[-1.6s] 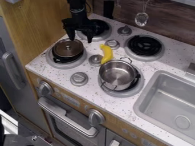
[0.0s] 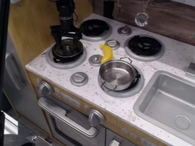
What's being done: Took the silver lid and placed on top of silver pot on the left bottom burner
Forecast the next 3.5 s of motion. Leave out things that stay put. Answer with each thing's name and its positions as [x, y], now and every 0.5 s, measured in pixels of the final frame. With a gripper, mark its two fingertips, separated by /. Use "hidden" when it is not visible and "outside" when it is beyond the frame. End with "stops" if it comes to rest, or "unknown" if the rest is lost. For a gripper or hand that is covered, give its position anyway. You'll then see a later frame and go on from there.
silver pot lid: [68, 48] [61, 49] [68, 50] [85, 49] [103, 64] [112, 71] [114, 70] [116, 68]
black robot gripper: [59, 46]/[75, 49] [55, 50]/[65, 51] [64, 50]/[72, 51] [82, 51]/[89, 52] [100, 65]/[107, 67] [106, 70]/[116, 74] [106, 68]/[120, 73] [105, 65]/[122, 73]

